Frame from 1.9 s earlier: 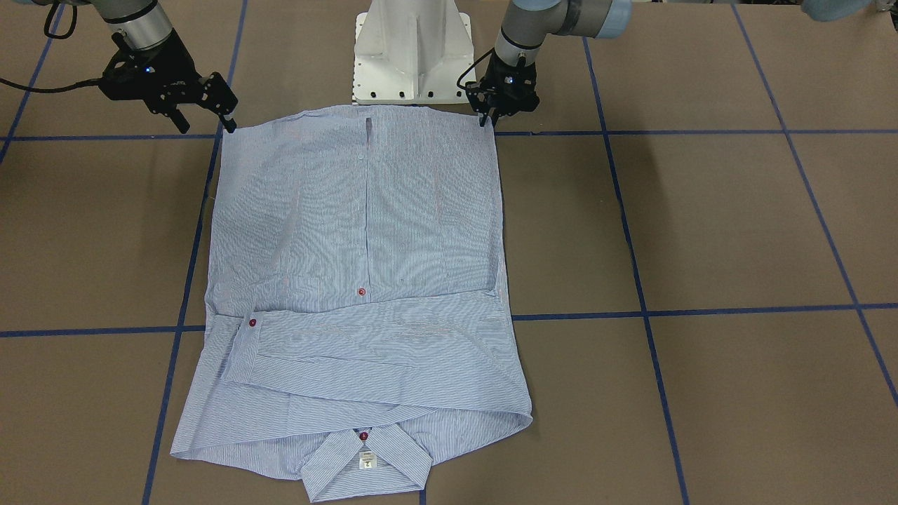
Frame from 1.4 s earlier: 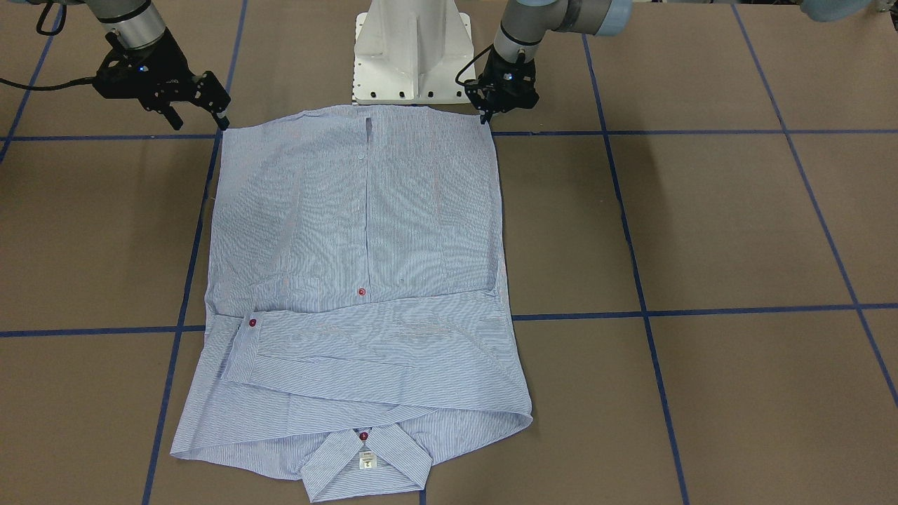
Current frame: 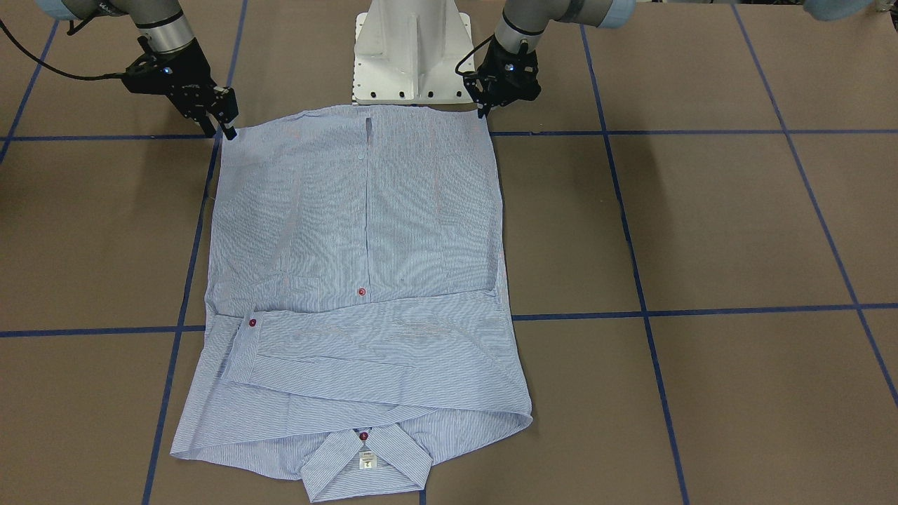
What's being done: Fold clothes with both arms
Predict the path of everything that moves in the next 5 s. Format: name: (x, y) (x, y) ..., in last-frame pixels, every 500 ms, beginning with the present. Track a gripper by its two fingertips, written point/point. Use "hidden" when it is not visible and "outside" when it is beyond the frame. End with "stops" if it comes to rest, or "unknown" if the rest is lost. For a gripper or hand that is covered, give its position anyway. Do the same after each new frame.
light blue striped shirt: (359, 297) (359, 297) (359, 296) (366, 268) (379, 215) (386, 211) (387, 240) (389, 268) (391, 282) (393, 286) (399, 290)
robot's left gripper: (482, 118)/(481, 117) (482, 117)/(481, 117) (482, 117)/(481, 116) (481, 81)/(480, 81) (496, 2)/(495, 1) (500, 68)/(499, 68) (527, 136)/(526, 136) (533, 176)/(533, 176) (543, 252)/(543, 252) (549, 322)/(548, 322) (565, 338)/(564, 338)
robot's right gripper: (233, 140)/(214, 138) (236, 139)/(218, 137) (230, 137)/(229, 137) (238, 102)/(237, 102) (242, 41)/(241, 41) (230, 73)/(229, 73) (224, 150)/(223, 150) (241, 196)/(240, 196) (232, 251)/(231, 251) (237, 316)/(236, 315) (229, 329)/(228, 329)

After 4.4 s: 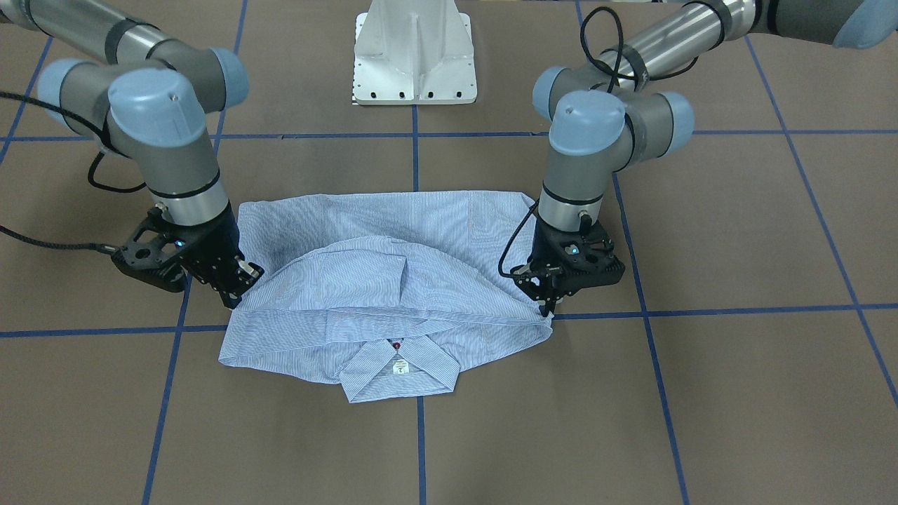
light blue striped shirt: (391, 285) (397, 289) (401, 292) (401, 292) (401, 292) (401, 292) (405, 291) (419, 288) (434, 285) (460, 304) (489, 330)
robot's left gripper: (546, 312)/(546, 312) (562, 337)/(562, 337) (565, 335)/(561, 335) (598, 298)/(558, 288) (583, 247)/(540, 231) (556, 229)/(523, 218) (548, 222)/(522, 213) (542, 212)/(529, 208) (568, 209)/(567, 209) (647, 303)/(646, 303) (641, 402)/(640, 402)
robot's right gripper: (235, 304)/(234, 304) (231, 329)/(230, 329) (232, 327)/(224, 325) (241, 314)/(193, 306) (238, 300)/(186, 294) (238, 300)/(186, 293) (238, 299)/(186, 293) (239, 298)/(187, 291) (242, 296)/(190, 290) (253, 292)/(201, 287) (273, 283)/(223, 278)

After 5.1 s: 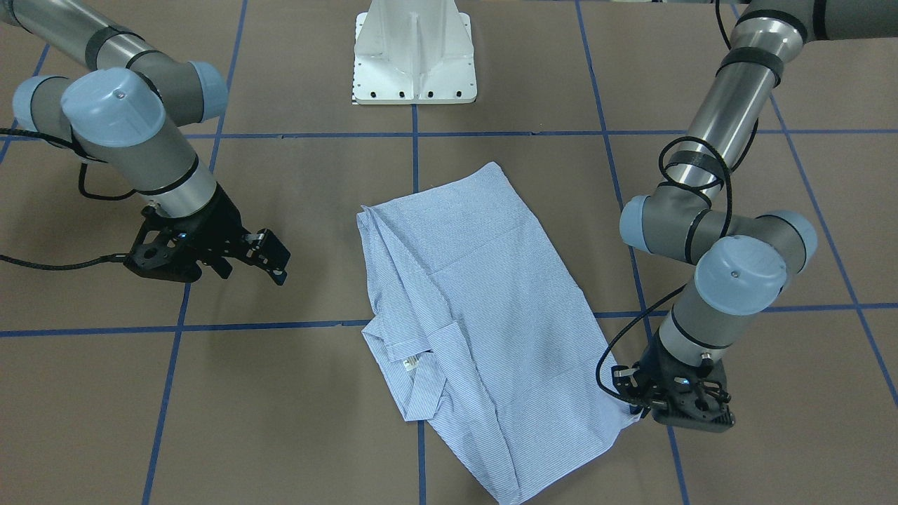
light blue striped shirt: (494, 334) (494, 334) (494, 334) (494, 334) (494, 334) (491, 330) (489, 325) (486, 322) stops
robot's left gripper: (637, 409)/(635, 409) (656, 375)/(612, 363) (658, 349)/(605, 334) (659, 341)/(607, 326) (659, 340)/(607, 325) (658, 339)/(606, 325) (656, 338)/(604, 324) (653, 337)/(601, 322) (651, 336)/(600, 321) (650, 335)/(599, 320) (652, 328)/(601, 312)
robot's right gripper: (282, 281)/(231, 276) (345, 263)/(299, 254) (376, 246)/(338, 232) (377, 235)/(346, 220) (379, 227)/(352, 214) (372, 223)/(359, 218) (372, 205)/(371, 205) (386, 180)/(385, 180) (389, 177)/(379, 174) (393, 184)/(349, 178) (409, 206)/(360, 207)

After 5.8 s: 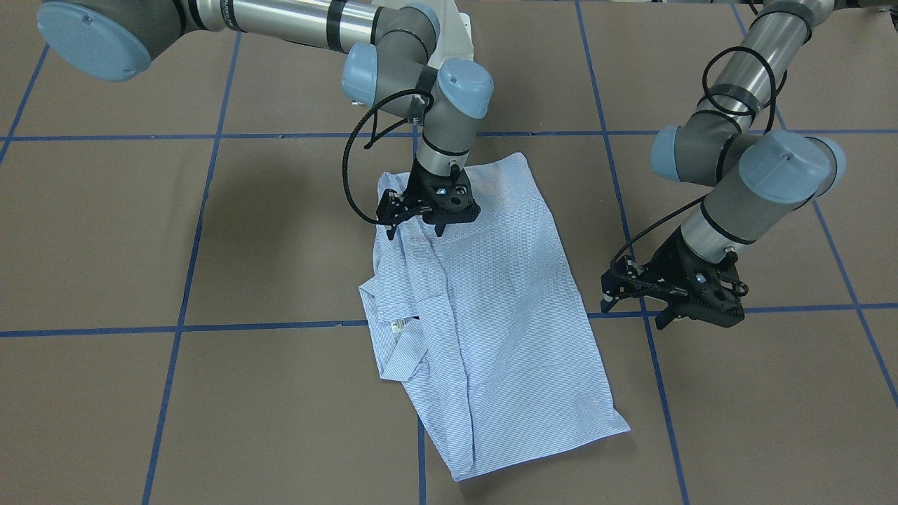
robot's right gripper: (435, 235)/(391, 238) (424, 238)/(381, 243) (422, 236)/(378, 240) (411, 238)/(368, 242) (340, 246)/(293, 253) (327, 240)/(276, 248) (419, 259)/(368, 265) (449, 259)/(401, 264) (440, 265)/(395, 270) (434, 269)/(390, 275) (422, 273)/(377, 279)

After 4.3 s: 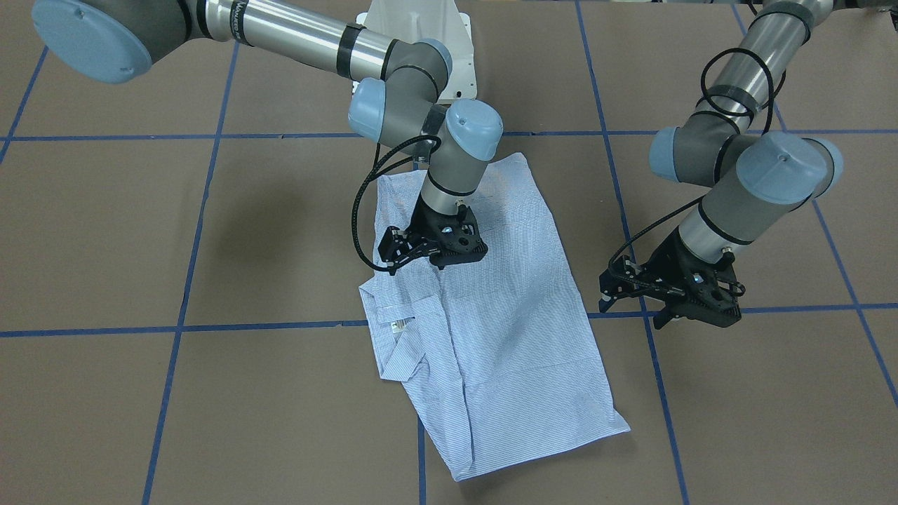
robot's left gripper: (652, 324)/(602, 309) (651, 324)/(601, 308) (649, 323)/(600, 307) (648, 323)/(598, 307) (609, 279)/(563, 264) (561, 200)/(520, 187) (545, 177)/(505, 173) (532, 168)/(497, 166) (517, 167)/(500, 167) (510, 167)/(506, 167) (508, 166)/(507, 166)
robot's right gripper: (436, 267)/(392, 273) (430, 271)/(386, 277) (392, 273)/(345, 279) (300, 263)/(248, 271) (330, 230)/(275, 233) (380, 203)/(332, 199) (390, 197)/(345, 190) (390, 195)/(346, 189) (391, 194)/(346, 188) (395, 189)/(352, 181) (397, 184)/(364, 169)

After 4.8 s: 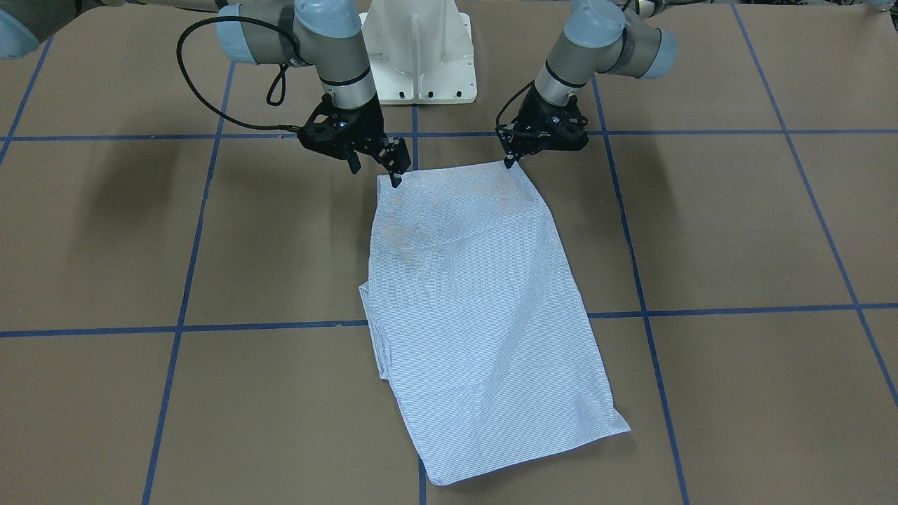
light blue striped shirt: (481, 321) (481, 321) (481, 321) (481, 321) (481, 321) (481, 320) (481, 320) (471, 283) (470, 264) (470, 248) (470, 238)
robot's left gripper: (508, 167)/(508, 167) (506, 164)/(505, 164) (504, 161)/(504, 161) (504, 161)/(504, 161) (505, 161)/(504, 161) (505, 161)/(504, 161) (503, 158)/(502, 158) (493, 120)/(492, 120) (491, 70)/(491, 70) (496, 85)/(496, 85) (512, 107)/(511, 107)
robot's right gripper: (396, 185)/(358, 173) (395, 187)/(371, 172) (399, 191)/(381, 179) (402, 193)/(385, 181) (402, 193)/(385, 182) (400, 190)/(396, 187) (402, 185)/(402, 185) (393, 132)/(393, 132) (383, 94)/(383, 94) (394, 122)/(393, 122) (396, 133)/(395, 132)

